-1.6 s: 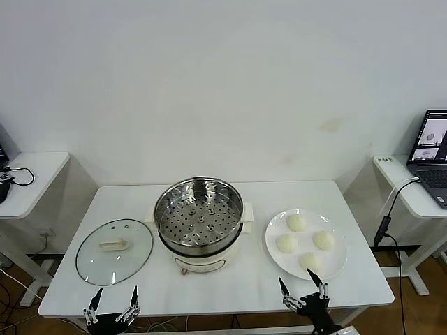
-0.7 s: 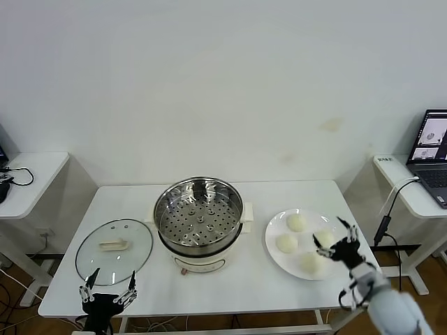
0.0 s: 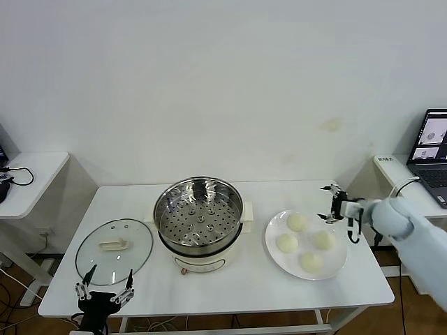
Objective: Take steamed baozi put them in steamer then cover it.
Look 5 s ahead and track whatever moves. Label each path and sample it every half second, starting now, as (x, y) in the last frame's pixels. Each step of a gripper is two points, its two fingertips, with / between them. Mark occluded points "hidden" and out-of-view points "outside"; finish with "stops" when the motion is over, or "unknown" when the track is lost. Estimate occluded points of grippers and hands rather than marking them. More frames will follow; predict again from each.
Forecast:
white baozi: (297, 222) (297, 222) (296, 222) (296, 222) (294, 221) (292, 207) (284, 182) (244, 166) (208, 179) (205, 191) (199, 195)
left gripper: (96, 264)/(132, 269) (94, 263)/(129, 268) (91, 262)/(127, 267) (89, 262)/(124, 267) (88, 263)/(124, 267) (90, 261)/(125, 266) (91, 258)/(127, 262) (86, 255)/(122, 260) (81, 254)/(118, 258) stops
right gripper: (317, 214)/(320, 188) (312, 220)/(311, 196) (306, 225)/(303, 203) (300, 231)/(294, 210) (298, 229)/(293, 211) (295, 215)/(291, 197) (285, 191)/(281, 172) (247, 174)/(240, 155) (216, 185)/(202, 169) (214, 196)/(198, 181) (208, 200)/(190, 184)

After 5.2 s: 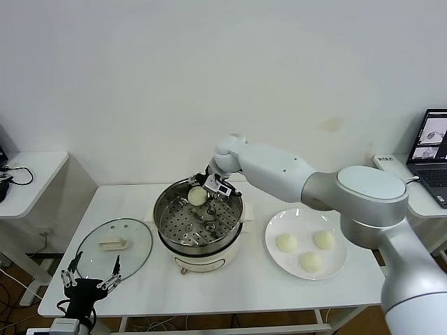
white baozi: (287, 243) (287, 243) (287, 243) (287, 243) (287, 243) (287, 243) (287, 242) (287, 242) (277, 215) (267, 188) (228, 176)
left gripper: (82, 251)/(119, 255) (83, 251)/(119, 254) (81, 247)/(118, 251) (81, 246)/(118, 251) (82, 248)/(119, 253) (81, 250)/(118, 254) (81, 250)/(118, 255) (82, 251)/(119, 255) (83, 248)/(120, 253) (85, 245)/(122, 250) (81, 242)/(118, 246)
right gripper: (209, 201)/(189, 183) (217, 198)/(191, 181) (248, 196)/(230, 173) (281, 207)/(269, 181) (302, 234)/(292, 208) (298, 247)/(291, 223) (294, 249)/(287, 228) (289, 251)/(284, 233) (279, 224)/(275, 205) (269, 197)/(266, 177) (232, 185)/(228, 165)

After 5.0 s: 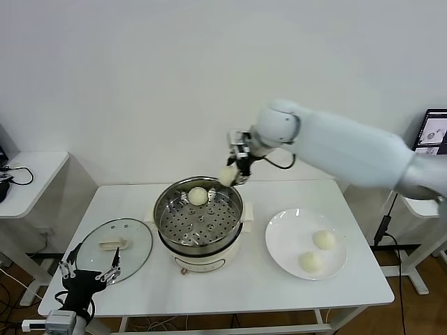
white baozi: (228, 176) (193, 196) (177, 208) (176, 212) stops
right gripper: (232, 185)/(228, 165) (197, 205)/(190, 186) (181, 217)/(169, 201) (181, 221)/(166, 203) (208, 217)/(195, 194) (253, 208)/(242, 182) (281, 232)/(270, 206) (309, 256)/(298, 230) (323, 271)/(313, 245) (315, 270)/(306, 248) (315, 267)/(307, 248)

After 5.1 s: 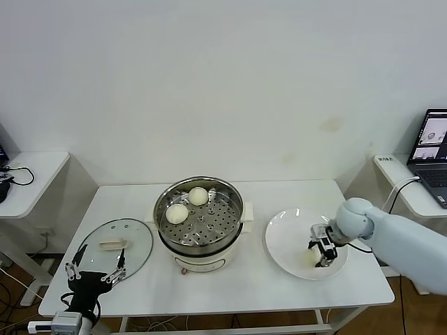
white baozi: (312, 257) (309, 223) (270, 183) (223, 188) (201, 216) (198, 227) (198, 231) stops
left gripper: (87, 244)/(124, 248) (87, 241)/(125, 246) (83, 241)/(120, 246) (77, 242)/(115, 246) (73, 242)/(112, 245) (73, 241)/(111, 245) (74, 240)/(112, 244) (77, 238)/(115, 242) (79, 237)/(116, 242) (78, 240)/(115, 244) (76, 240)/(114, 244)
right gripper: (315, 266)/(308, 248) (312, 232)/(307, 214) (274, 192)/(268, 173) (230, 196)/(220, 178) (212, 220)/(195, 205) (210, 229)/(186, 215) (225, 228)/(200, 211) (261, 217)/(243, 194) (296, 220)/(284, 194) (329, 242)/(319, 217) (331, 249)/(323, 225)

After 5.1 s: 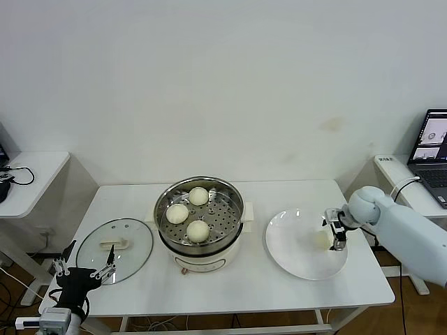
white baozi: (324, 240) (324, 238) (322, 225) (293, 188) (244, 180) (228, 189) (221, 200) (215, 209) stops
left gripper: (76, 240)/(113, 244) (76, 241)/(113, 246) (77, 239)/(114, 243) (76, 236)/(114, 241) (72, 234)/(110, 238) (70, 233)/(108, 238) (69, 234)/(107, 238) (68, 233)/(107, 238) (71, 232)/(109, 236) (76, 236)/(112, 241) (81, 236)/(108, 249)
right gripper: (330, 249)/(322, 225) (325, 248)/(321, 228) (323, 234)/(319, 215) (295, 197)/(291, 178) (247, 190)/(242, 169) (232, 199)/(225, 179) (226, 210)/(216, 191) (222, 216)/(212, 197) (228, 201)/(225, 183) (223, 179)/(239, 158) (261, 199)/(287, 187)

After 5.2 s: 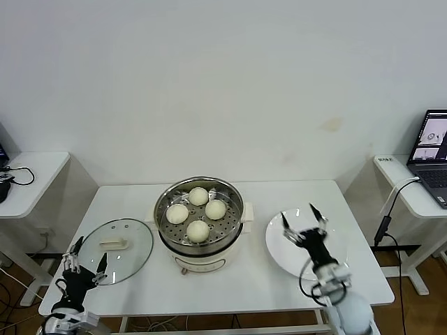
glass lid with cream handle: (114, 252) (114, 252) (114, 252) (114, 252) (114, 252) (114, 251) (106, 248) (96, 244) (67, 225) (109, 217) (151, 209)
left gripper: (83, 236)/(106, 252) (97, 237)/(105, 255) (100, 229)/(105, 247) (104, 222)/(107, 243) (107, 218)/(110, 243) (109, 219)/(111, 234) (102, 219)/(102, 229) (92, 218)/(92, 225) (59, 197)/(61, 204) (102, 189)/(103, 196) (145, 180)/(146, 187)
right gripper: (281, 211)/(309, 203) (319, 240)/(351, 237) (327, 252)/(360, 251) (330, 259)/(362, 259) (328, 264)/(360, 264) (326, 266)/(359, 265) (321, 264)/(353, 262) (315, 262)/(346, 259) (307, 260)/(337, 255) (299, 263)/(329, 257) (291, 265)/(320, 258)

